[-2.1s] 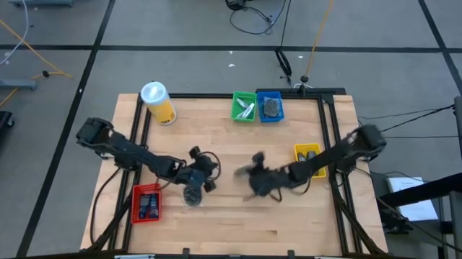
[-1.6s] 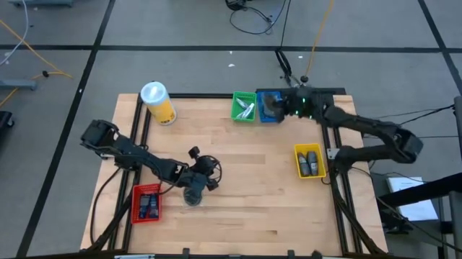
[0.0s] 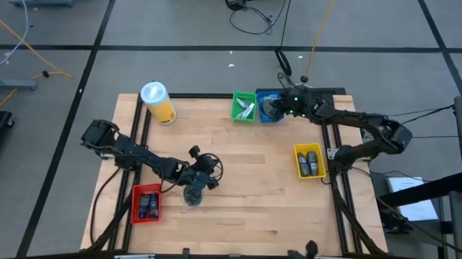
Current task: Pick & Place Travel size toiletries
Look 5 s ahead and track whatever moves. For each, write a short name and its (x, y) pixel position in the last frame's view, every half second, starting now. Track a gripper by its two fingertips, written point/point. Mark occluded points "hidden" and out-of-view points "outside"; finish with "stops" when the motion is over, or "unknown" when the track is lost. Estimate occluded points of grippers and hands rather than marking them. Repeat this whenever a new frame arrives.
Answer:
grey round pad in clear wrap: (192, 196) (192, 196) (192, 196) (192, 195) (198, 193) (214, 189) (230, 185) (241, 183) (243, 184) (244, 185) (240, 185)
robot's left gripper: (219, 160)/(219, 161) (219, 160)/(219, 160) (218, 164)/(218, 165) (190, 185)/(190, 186) (186, 198)/(186, 198) (223, 189)/(223, 190) (226, 177)/(227, 178) (230, 173)/(230, 174) (232, 175)/(232, 176) stops
robot's right gripper: (271, 102)/(273, 100) (268, 106)/(269, 106) (262, 111)/(262, 111) (255, 172)/(255, 172) (253, 175)/(253, 175) (255, 188)/(254, 184) (251, 188)/(247, 177) (248, 188)/(243, 181) (253, 184)/(248, 179) (254, 184)/(248, 178) (247, 188)/(243, 181)

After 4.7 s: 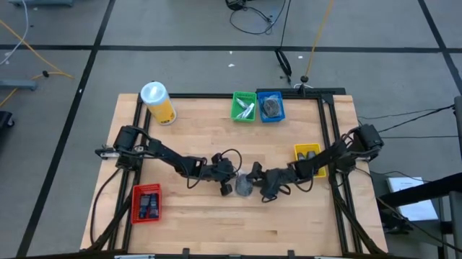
grey round pad in clear wrap: (243, 185) (239, 185) (238, 179) (258, 141) (266, 121) (270, 105) stops
robot's left gripper: (235, 175)/(235, 175) (236, 175)/(236, 175) (229, 167)/(230, 168) (216, 167)/(217, 167) (218, 160)/(219, 161) stops
robot's right gripper: (251, 184)/(245, 178) (246, 186)/(245, 183) (246, 178)/(246, 178) (265, 147)/(265, 146) (281, 103)/(281, 103) (273, 106)/(273, 106) (275, 107)/(277, 106) (285, 98)/(289, 96) (273, 99)/(274, 99) (274, 96)/(274, 96) (276, 135)/(276, 135)

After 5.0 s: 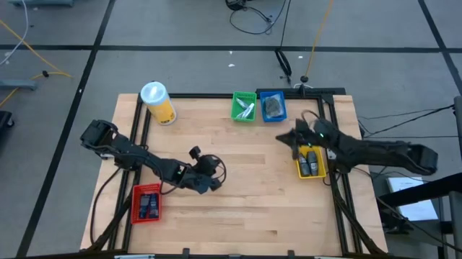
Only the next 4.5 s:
robot's left gripper: (221, 161)/(221, 161) (224, 152)/(225, 153) (213, 143)/(213, 144) (197, 141)/(197, 142) (194, 147)/(194, 148) (193, 148)/(193, 149) (185, 145)/(185, 145) stops
robot's right gripper: (276, 135)/(276, 135) (282, 160)/(282, 160) (283, 165)/(283, 165) stops

